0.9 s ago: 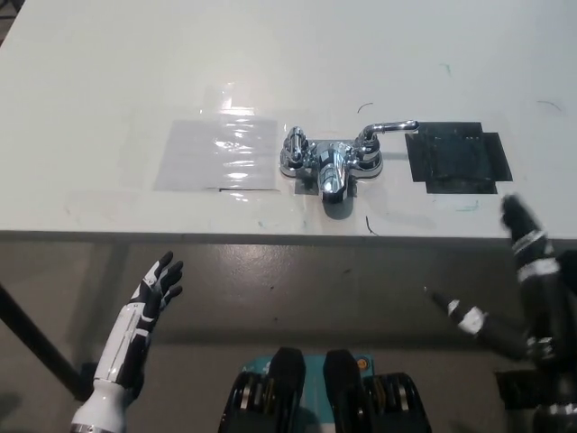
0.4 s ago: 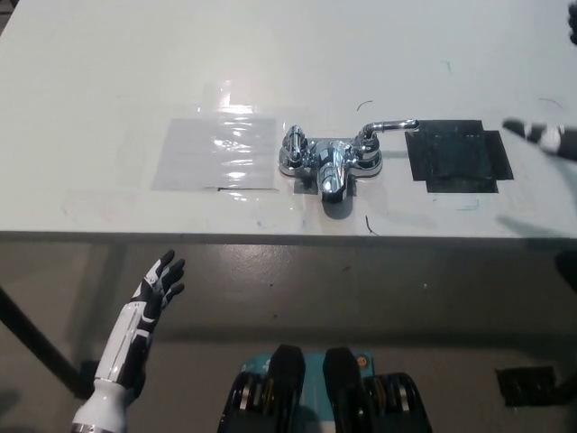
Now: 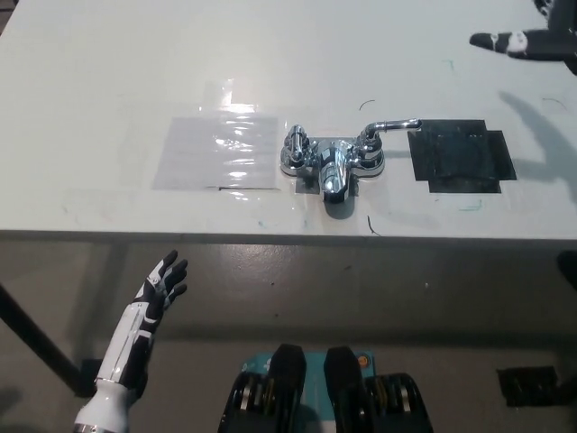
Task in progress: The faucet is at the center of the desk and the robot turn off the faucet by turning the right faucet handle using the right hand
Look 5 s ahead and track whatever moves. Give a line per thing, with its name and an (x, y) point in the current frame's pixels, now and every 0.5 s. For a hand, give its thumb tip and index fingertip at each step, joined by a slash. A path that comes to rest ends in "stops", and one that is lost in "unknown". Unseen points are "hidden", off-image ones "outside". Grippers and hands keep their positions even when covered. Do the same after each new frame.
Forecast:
chrome faucet lever handle: (384, 133) (384, 133) (384, 133) (384, 133) (384, 133) (384, 133) (384, 133) (384, 133) (382, 132) (374, 132) (372, 131)
left robot hand: (160, 290)/(175, 252) (161, 292)/(175, 253) (162, 293)/(177, 253) (163, 293)/(177, 253) (164, 292)/(179, 252) (166, 290)/(180, 250) (167, 288)/(182, 248) (168, 286)/(183, 245) (169, 284)/(184, 242) stops
right robot hand: (471, 40)/(518, 0) (407, 54)/(422, 0) (391, 88)/(406, 21) (382, 98)/(397, 35) (377, 106)/(393, 45) (370, 113)/(385, 53) (366, 129)/(384, 72) (368, 139)/(384, 84) (361, 143)/(377, 88) (352, 152)/(366, 95) (349, 157)/(360, 94)

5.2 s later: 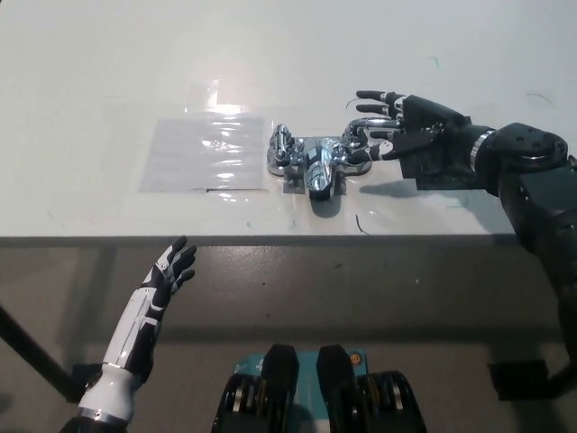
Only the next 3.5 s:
chrome faucet lever handle: (371, 131) (363, 132) (358, 136) (356, 140) (361, 141) (368, 143) (367, 143) (362, 143)
left robot hand: (167, 281)/(185, 237) (167, 280)/(185, 236) (166, 278)/(185, 235) (166, 276)/(183, 232) (165, 275)/(184, 230) (165, 274)/(184, 229) (164, 274)/(183, 229) (161, 272)/(179, 226)
right robot hand: (348, 159)/(357, 94) (338, 158)/(352, 89) (321, 165)/(350, 89) (299, 189)/(348, 104) (291, 184)/(360, 106) (338, 135)/(432, 55) (431, 127)/(567, 53) (434, 284)/(536, 176)

